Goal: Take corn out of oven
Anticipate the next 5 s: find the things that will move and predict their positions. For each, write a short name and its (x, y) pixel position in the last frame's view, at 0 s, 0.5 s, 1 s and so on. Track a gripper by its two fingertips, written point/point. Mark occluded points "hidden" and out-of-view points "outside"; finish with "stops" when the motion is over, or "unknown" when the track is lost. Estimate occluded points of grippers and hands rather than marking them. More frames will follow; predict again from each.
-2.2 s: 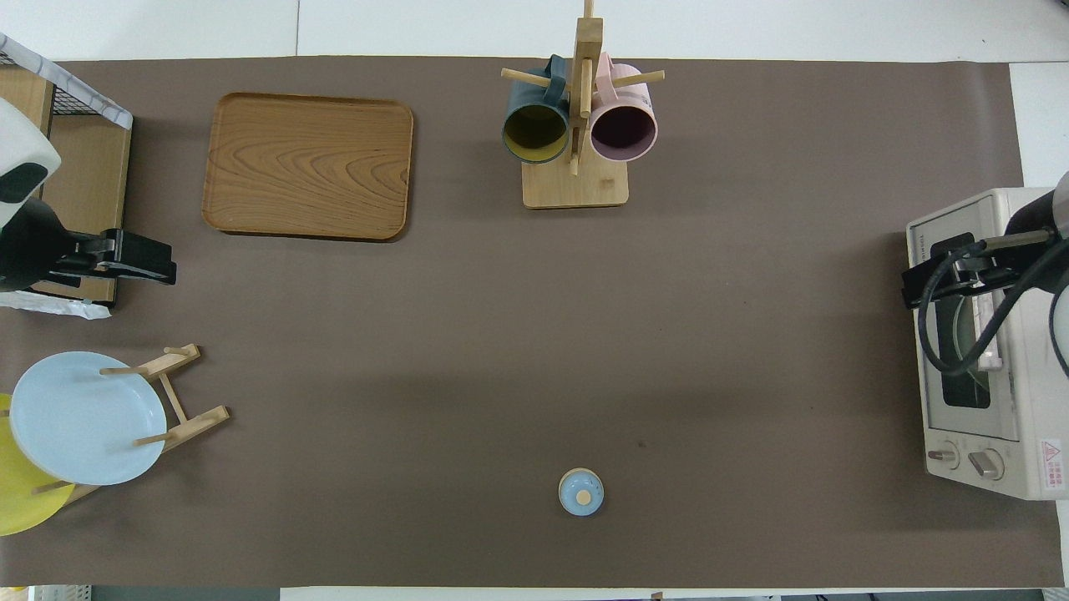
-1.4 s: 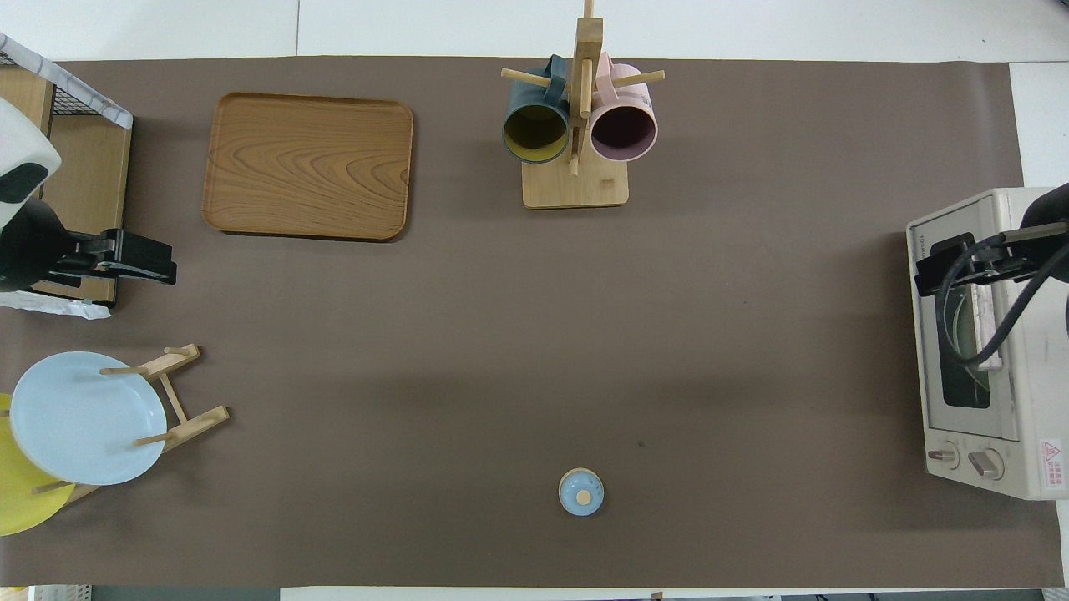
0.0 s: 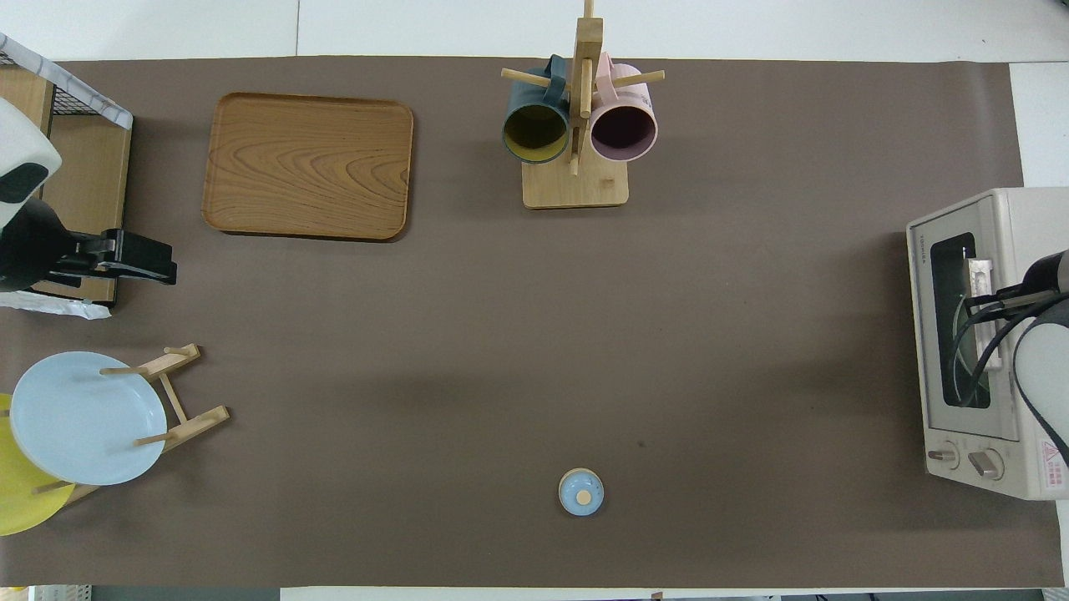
toaster oven door: (960, 317) (960, 317) (958, 317) (936, 319) (910, 322) (885, 324) (874, 325) (867, 327) stops
robot's right gripper: (983, 309)/(982, 310) (986, 308)/(985, 308) (966, 308)/(965, 308) (934, 309)/(933, 309) (872, 309)/(871, 309) (833, 308)/(833, 308) (817, 309)/(816, 310) (799, 313)/(799, 313) (781, 309)/(780, 309) (770, 309)/(763, 310) (869, 315)/(831, 316)

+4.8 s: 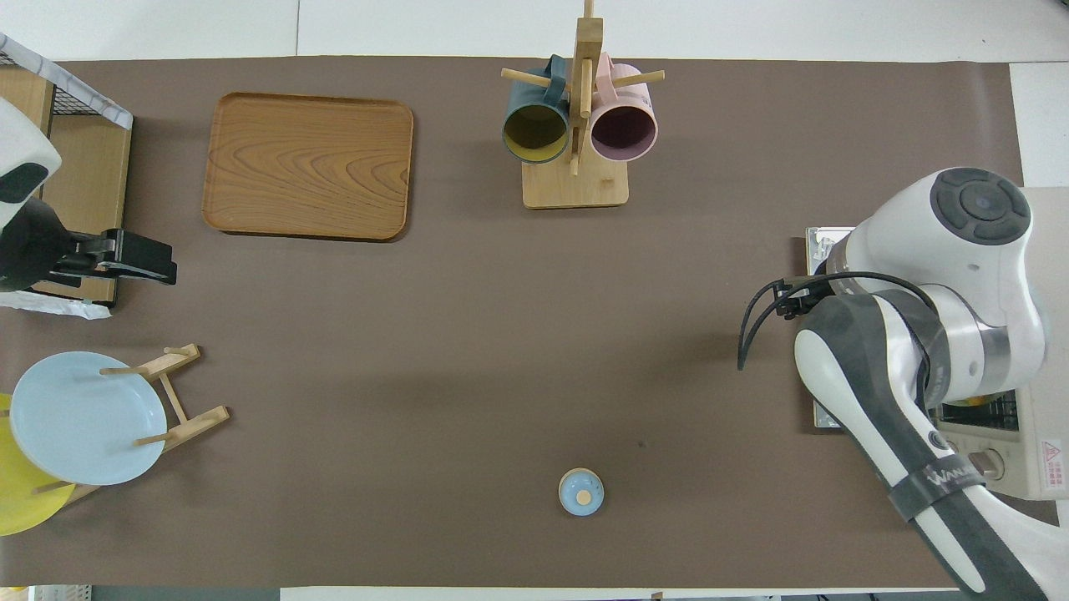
pale green plate: (965, 337) hidden hidden hidden (954, 332) (949, 332) (945, 339) hidden hidden (720, 351) (641, 350)
yellow corn cob: (965, 339) hidden hidden hidden (950, 332) (947, 332) hidden hidden hidden (728, 353) (647, 352)
robot's left gripper: (165, 270)/(75, 274) (165, 270)/(75, 274) (165, 270)/(75, 274) (165, 270)/(75, 274) (165, 270)/(75, 274) (165, 270)/(75, 274) (165, 270)/(75, 274) (165, 270)/(75, 274) (163, 270)/(72, 274) (154, 269)/(63, 274) (139, 265)/(48, 272)
robot's right gripper: (829, 311)/(795, 313) (896, 322)/(848, 319) (905, 337)/(859, 332) (907, 344)/(862, 338) (909, 352)/(866, 346) (906, 358)/(877, 354) (870, 354)/(865, 354) (825, 352)/(823, 352) (740, 368)/(738, 368) (640, 365)/(638, 365) (579, 359)/(577, 359)

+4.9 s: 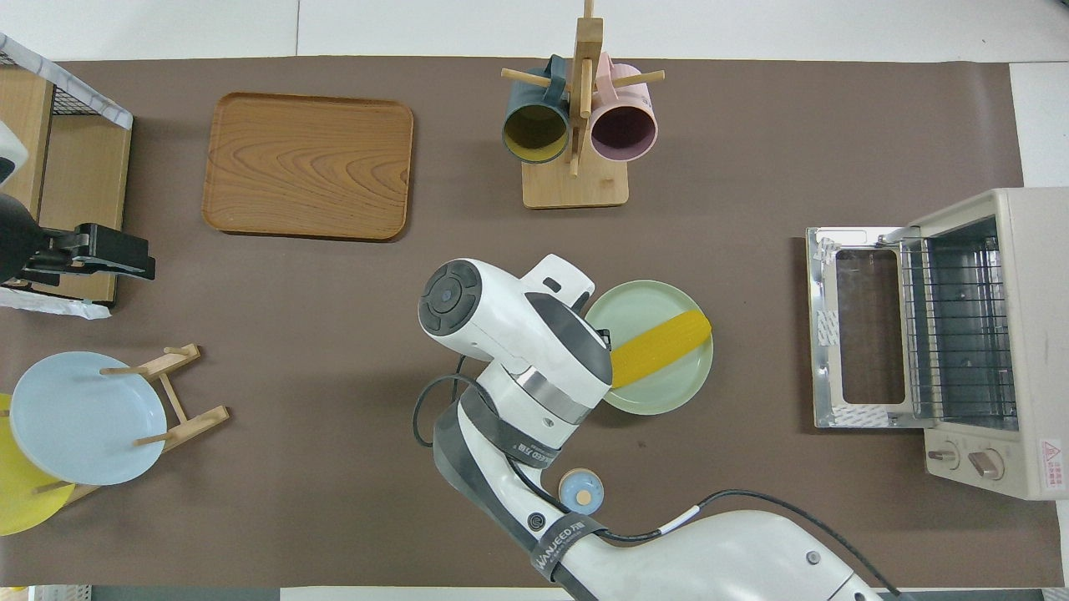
pale green plate: (648, 347) (603, 363) stops
yellow corn cob: (655, 349) (610, 366) (600, 366) stops
robot's left gripper: (144, 266)/(52, 272) (129, 260)/(37, 269) (122, 256)/(30, 265) (122, 252)/(31, 261) (136, 259)/(48, 259) (226, 283)/(146, 268) (308, 306)/(238, 283) (461, 346)/(402, 313) (564, 378)/(510, 342) (620, 377)/(568, 342) (618, 363)/(568, 327)
robot's right gripper: (587, 357)/(585, 357) (546, 378)/(544, 378) (541, 375)/(536, 376) (559, 361)/(511, 368) (595, 339)/(533, 346) (702, 369)/(664, 375) (741, 381)/(740, 381) (773, 392)/(773, 392) (797, 389)/(796, 390) (805, 385)/(805, 385) (812, 385)/(812, 385)

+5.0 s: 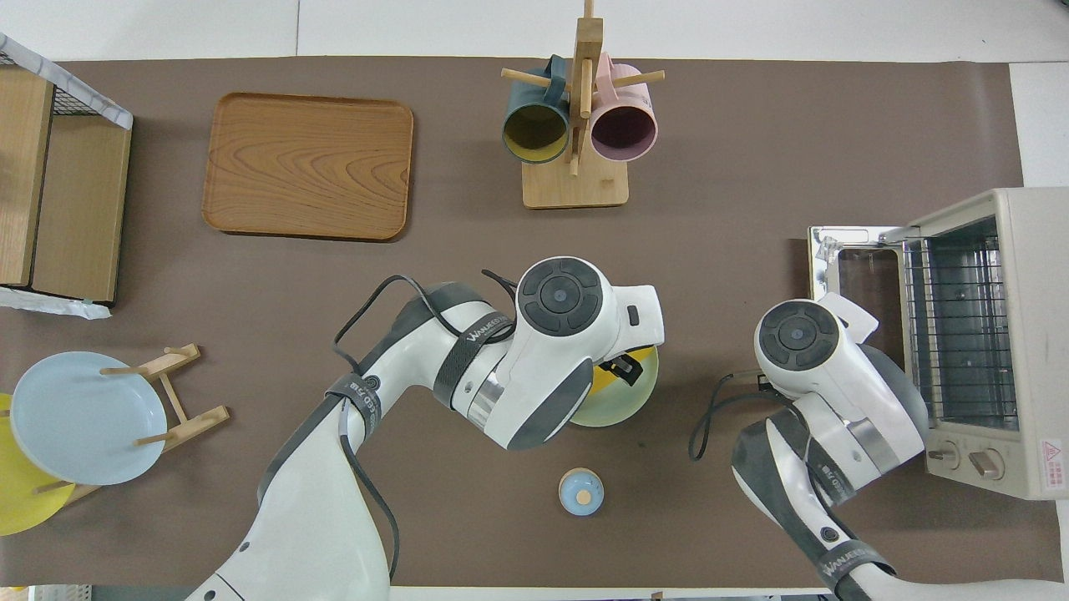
toaster oven door: (867, 327) (885, 324) (920, 319) (949, 318) (960, 317) stops
yellow corn cob: (600, 366) (600, 366) (600, 366) hidden (595, 356) (588, 344) (529, 309) (421, 245) (333, 189) (308, 163) (298, 153)
robot's left gripper: (618, 363)/(568, 327) (617, 369)/(568, 333) (620, 379)/(573, 342) (614, 379)/(568, 345) (607, 370)/(579, 353) (611, 362)/(581, 346) (552, 319)/(519, 307) (436, 245)/(402, 243) (353, 186)/(319, 188) (316, 156)/(283, 160) (315, 150)/(283, 154)
robot's right gripper: (811, 385)/(811, 385) (847, 377)/(846, 378) (921, 378)/(920, 378) (985, 379)/(984, 379) (986, 374)/(985, 375) (986, 374)/(986, 374) (962, 345)/(929, 350) (977, 334)/(894, 347) (958, 314)/(874, 333) (952, 281)/(867, 303) (969, 286)/(883, 306)

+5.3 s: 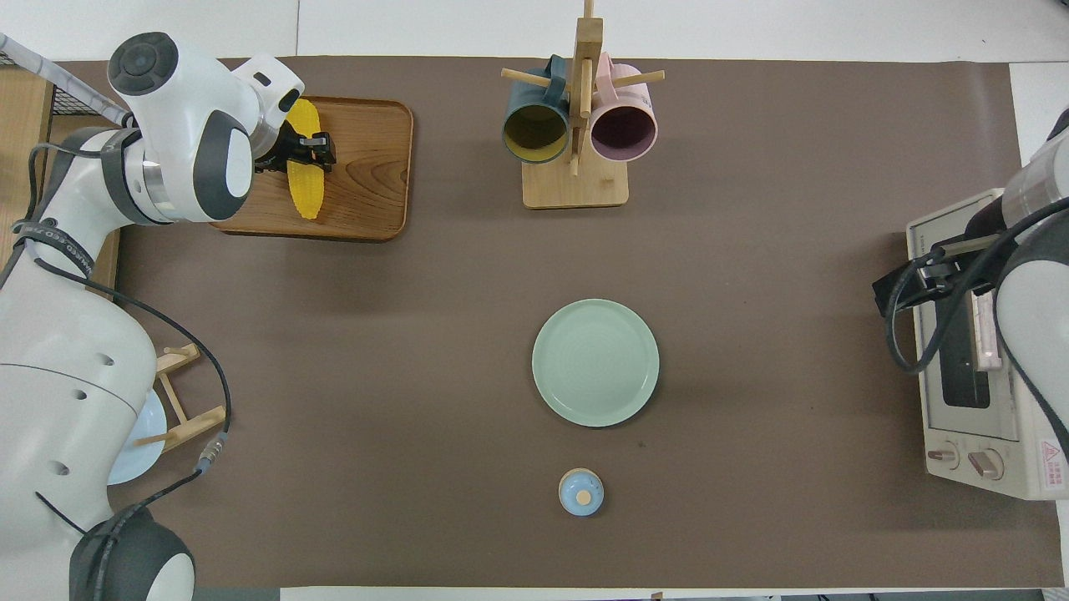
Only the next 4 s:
robot's left gripper: (325, 161)/(294, 165) (328, 153)/(288, 156) (316, 135)/(259, 140) (214, 141)/(141, 150) (141, 212)/(53, 222) (151, 267)/(65, 280) (165, 266)/(75, 277) (164, 275)/(74, 287) (161, 276)/(70, 288)

